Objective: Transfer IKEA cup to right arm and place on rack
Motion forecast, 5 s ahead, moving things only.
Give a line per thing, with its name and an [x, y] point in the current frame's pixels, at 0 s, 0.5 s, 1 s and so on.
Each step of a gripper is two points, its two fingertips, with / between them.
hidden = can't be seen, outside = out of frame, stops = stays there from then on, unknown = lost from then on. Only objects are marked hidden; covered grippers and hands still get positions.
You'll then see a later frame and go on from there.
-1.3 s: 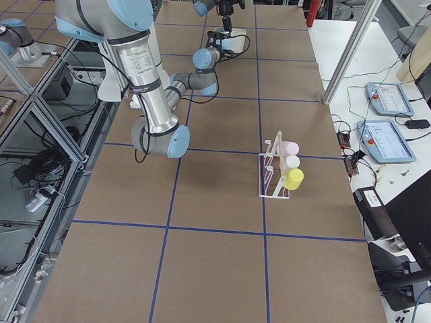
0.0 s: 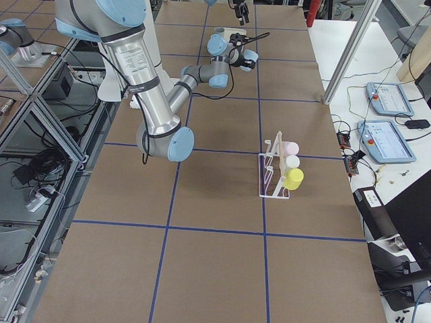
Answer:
pale blue cup: [249, 60] [263, 79] [277, 97] [288, 115] [282, 125] [275, 135] [270, 143] [269, 147] [268, 152] [268, 156] [269, 159]
robot's left gripper: [248, 23]/[243, 25] [253, 3]/[246, 9] [251, 1]/[244, 7] stops
robot's right gripper: [243, 66]/[253, 68] [266, 80]/[279, 77] [282, 98]/[296, 89] [284, 124]/[299, 114] [273, 131]/[286, 121] [268, 142]/[280, 131] [265, 150]/[277, 140] [264, 155]/[276, 145] [264, 156]/[276, 147] [264, 159]/[275, 150] [261, 159]/[275, 148]

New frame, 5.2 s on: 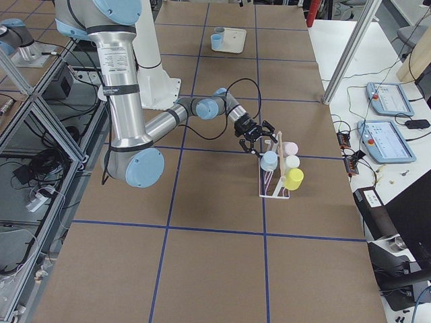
grey cup: [220, 34] [220, 34] [220, 34] [220, 34] [220, 34] [220, 34] [220, 34] [220, 34] [223, 30] [228, 26] [233, 21]
robot's left gripper: [249, 3]/[242, 7] [249, 3]/[242, 7] [244, 6]/[238, 10] [236, 15]/[230, 21] [230, 24]/[224, 29] [224, 27]/[218, 31] [223, 26]/[217, 31] [224, 28]/[218, 32] [224, 31]/[221, 33] [225, 29]/[225, 29] [234, 18]/[234, 18]
robot's right gripper: [261, 156]/[276, 144] [261, 135]/[276, 121] [248, 114]/[263, 109] [240, 92]/[252, 97] [236, 83]/[248, 90] [237, 81]/[248, 88] [237, 81]/[248, 88] [236, 82]/[248, 89] [236, 82]/[247, 89] [235, 82]/[246, 89] [232, 79]/[243, 86]

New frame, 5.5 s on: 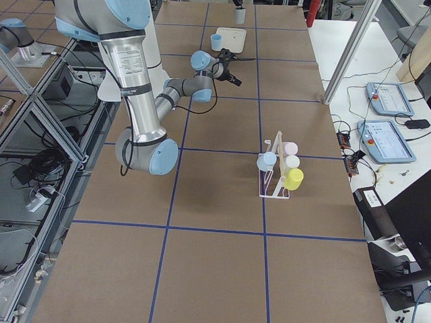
grey cup: [240, 15] [239, 18] [232, 30] [226, 39] [223, 44] [223, 46] [222, 48] [222, 49] [223, 50] [224, 52] [225, 54]
robot's left gripper: [242, 13]/[242, 13] [241, 17]/[241, 17] [235, 33]/[235, 33] [228, 43]/[228, 42] [225, 46]/[224, 46] [222, 49]/[222, 49] [222, 51]/[222, 51] [222, 51]/[222, 51] [222, 51]/[222, 51] [224, 50]/[222, 47] [233, 41]/[231, 38]
robot's right gripper: [228, 76]/[240, 83] [220, 71]/[234, 77] [216, 60]/[230, 65] [215, 56]/[229, 61] [215, 55]/[229, 60] [215, 54]/[229, 59] [215, 54]/[229, 59] [215, 54]/[229, 59] [216, 54]/[228, 59] [217, 55]/[227, 59] [218, 58]/[228, 62]

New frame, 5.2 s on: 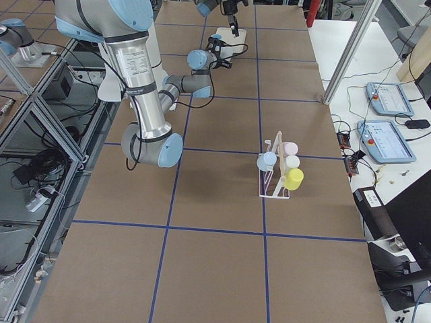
grey cup: [226, 55] [240, 73] [255, 92] [268, 109] [270, 123] [270, 130] [269, 136] [268, 140] [266, 144] stops
robot's left gripper: [238, 36]/[235, 34] [245, 10]/[239, 13] outside/[238, 1] stops
robot's right gripper: [220, 60]/[230, 64] [234, 71]/[244, 74] [252, 94]/[263, 93] [262, 118]/[276, 112] [264, 129]/[278, 122] [263, 137]/[277, 129] [264, 142]/[277, 134] [263, 144]/[276, 137] [262, 146]/[274, 138] [259, 144]/[276, 133] [259, 126]/[276, 116]

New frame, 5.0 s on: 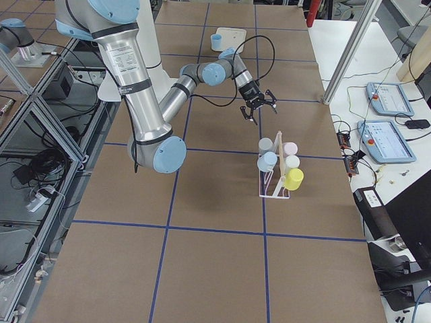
blue cup: [216, 42] hidden hidden hidden hidden hidden hidden hidden [227, 30] stops
robot's left gripper: outside/[239, 1] [243, 11]/[238, 16] [235, 26]/[231, 31] [227, 30]/[222, 34] [224, 32]/[219, 37] [222, 36]/[220, 39] [222, 37]/[220, 39] [224, 33]/[224, 33] [230, 25]/[230, 26] [237, 26]/[236, 26] [233, 29]/[233, 28]
robot's right gripper: [258, 125]/[275, 114] [246, 98]/[262, 93] [240, 72]/[254, 77] [235, 71]/[248, 78] [236, 71]/[248, 78] [236, 71]/[249, 78] [236, 71]/[249, 78] [237, 72]/[250, 79] [238, 73]/[251, 80] [231, 69]/[245, 75] [225, 64]/[239, 71]

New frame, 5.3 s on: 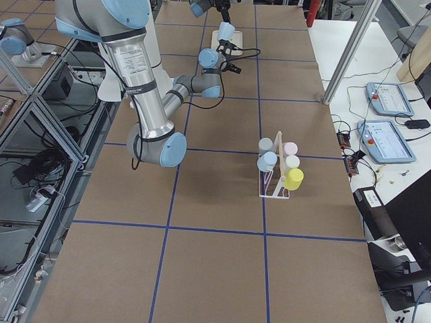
blue cup: [226, 32] [226, 39] [226, 45] [226, 49] [227, 51] [227, 53] [232, 59] [241, 69] [250, 78] [256, 101] [260, 131]
robot's left gripper: [230, 32]/[230, 32] [229, 41]/[229, 40] [229, 45]/[229, 45] [229, 48]/[229, 48] [229, 53]/[229, 52] [229, 53]/[228, 53] [229, 53]/[228, 50] [235, 50]/[232, 48] [242, 34]/[237, 39] [248, 15]/[242, 23] [252, 2]/[244, 11]
robot's right gripper: [223, 63]/[237, 70] [220, 59]/[234, 65] [217, 58]/[232, 64] [216, 57]/[231, 63] [216, 57]/[230, 63] [218, 57]/[230, 62] [221, 58]/[231, 62] [229, 65]/[239, 69] [246, 83]/[257, 84] [249, 99]/[263, 96] [252, 138]/[269, 131]

